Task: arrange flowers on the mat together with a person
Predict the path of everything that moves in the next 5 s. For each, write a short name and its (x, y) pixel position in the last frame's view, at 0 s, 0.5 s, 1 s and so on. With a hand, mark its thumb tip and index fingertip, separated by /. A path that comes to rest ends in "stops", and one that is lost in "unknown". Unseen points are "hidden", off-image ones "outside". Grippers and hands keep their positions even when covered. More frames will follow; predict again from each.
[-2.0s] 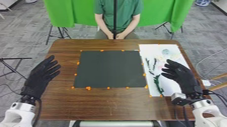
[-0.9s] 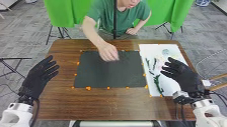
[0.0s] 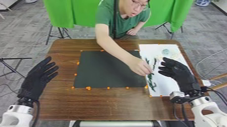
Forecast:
leafy green stem: (151, 81) (94, 79) (87, 77) stops
left robot hand: (48, 64)/(50, 57) (47, 65)/(50, 58) (46, 63)/(49, 57) (46, 64)/(48, 57) (46, 64)/(48, 57) (45, 63)/(47, 57) (43, 63)/(45, 57) stops
right robot hand: (166, 65)/(163, 58) (163, 64)/(160, 58) (161, 65)/(159, 59) (162, 65)/(159, 59) (162, 65)/(159, 59) (169, 65)/(166, 58) (185, 69)/(181, 63) (193, 79)/(189, 74) (190, 82)/(191, 78) (188, 85)/(194, 82) (186, 87)/(194, 84)
human hand on the left: (149, 73)/(153, 72) (95, 71)/(95, 73) (88, 68)/(86, 72) (90, 51)/(89, 54) (93, 33)/(92, 36) (108, 33)/(106, 36) (113, 37)/(112, 39) stops
human hand on the right: (128, 31)/(127, 34) (127, 31)/(126, 33) (127, 31)/(126, 33) (126, 31)/(125, 34) (125, 31)/(123, 34) (119, 35)/(119, 38) (117, 38)/(117, 40) stops

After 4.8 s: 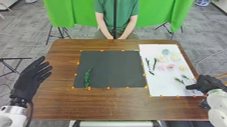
three-branched green sprig: (187, 83) (188, 82) (190, 81) (183, 78) (148, 77) (112, 75) (104, 76) (102, 76) (102, 77) (103, 77) (104, 77)
left robot hand: (42, 63)/(44, 56) (42, 63)/(45, 56) (42, 63)/(45, 56) (42, 63)/(45, 56) (44, 64)/(46, 58) (45, 66)/(48, 59) (46, 66)/(49, 60) stops
right robot hand: (186, 87)/(195, 84) (187, 87)/(193, 83) (187, 86)/(191, 83) (180, 80)/(185, 83) (148, 79)/(150, 78) (115, 77)/(115, 74) (107, 77)/(106, 74) (105, 79)/(103, 75) (104, 79)/(101, 75) (105, 77)/(99, 72) (112, 74)/(106, 68)

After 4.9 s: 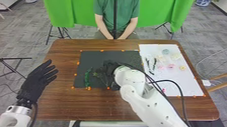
dark forked stem: (151, 66) (151, 66) (151, 66) (151, 66) (151, 66) (141, 62) (128, 73) (125, 76) stops
left robot hand: (48, 67)/(51, 60) (45, 67)/(48, 61) (42, 67)/(45, 61) stops
right robot hand: (105, 76)/(98, 70) (140, 69)/(136, 62) (174, 61)/(174, 54) (183, 67)/(182, 61) (182, 69)/(181, 63) (180, 70)/(178, 63) (178, 70)/(176, 64) (175, 69)/(174, 62) (172, 66)/(172, 60) (165, 66)/(164, 58) (160, 68)/(158, 59)
human hand on the left: (113, 37)/(112, 40) (103, 33)/(102, 37) (93, 30)/(91, 34) (120, 46)/(120, 51) (148, 64)/(149, 66) (138, 61)/(140, 63) (127, 72)/(127, 75) (120, 60)/(118, 63) (113, 41)/(111, 43) (112, 37)/(111, 40) (113, 37)/(112, 40)

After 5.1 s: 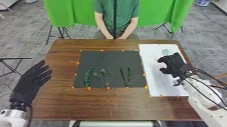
pale pink flower: (161, 68) (162, 67) hidden hidden (94, 55) (76, 67) (71, 72) hidden (79, 77) stops
left robot hand: (42, 67)/(44, 61) (41, 67)/(44, 60) (41, 66)/(43, 60) (41, 66)/(43, 59) (41, 64)/(44, 57) (41, 63)/(44, 57) (42, 62)/(45, 56) (43, 61)/(46, 55) (43, 61)/(46, 55) (42, 61)/(46, 55) (41, 62)/(44, 56)
right robot hand: (160, 69)/(157, 61) (161, 70)/(160, 63) (162, 69)/(161, 65) (145, 66)/(144, 62) (103, 57)/(100, 53) (76, 68)/(72, 64) (72, 75)/(68, 72) (75, 77)/(70, 75) (79, 76)/(72, 73) (81, 74)/(72, 71) (99, 65)/(92, 59)

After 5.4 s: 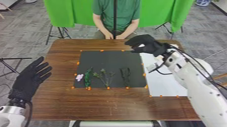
rose pink flower: hidden (172, 68) (172, 68) (172, 68) (144, 59) (97, 53) (89, 63) stops
right robot hand: (131, 52)/(125, 43) (176, 55)/(175, 49) (179, 70)/(178, 64) (178, 71)/(177, 64) (175, 70)/(173, 64) (171, 69)/(169, 63) (170, 70)/(169, 63) (168, 70)/(168, 63) (180, 65)/(179, 59) (184, 70)/(184, 62) (184, 71)/(183, 64)
human hand on the left: (113, 36)/(111, 39) (112, 35)/(111, 39) (104, 37)/(103, 41) (154, 59)/(156, 61) (143, 59)/(143, 61) (98, 51)/(94, 55) (95, 54)/(92, 58) (105, 36)/(103, 39) (112, 37)/(110, 39) stops

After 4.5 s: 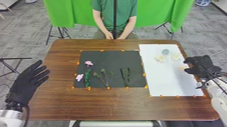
small yellow flower: (183, 68) (183, 68) (184, 68) (180, 67) (134, 61) hidden (95, 70) (97, 69) (99, 67) (100, 66) (100, 66)
left robot hand: (39, 67)/(41, 61) (39, 67)/(41, 61) (39, 67)/(41, 60) (39, 66)/(41, 59) (42, 66)/(44, 60) (44, 66)/(46, 59) stops
right robot hand: (184, 70)/(184, 62) (184, 71)/(183, 64) (183, 72)/(183, 66) (180, 70)/(179, 65) (136, 63)/(133, 58) (97, 61)/(93, 56) (94, 68)/(90, 64) (97, 69)/(93, 66) (99, 68)/(93, 64) (101, 68)/(93, 63) (105, 67)/(98, 60)

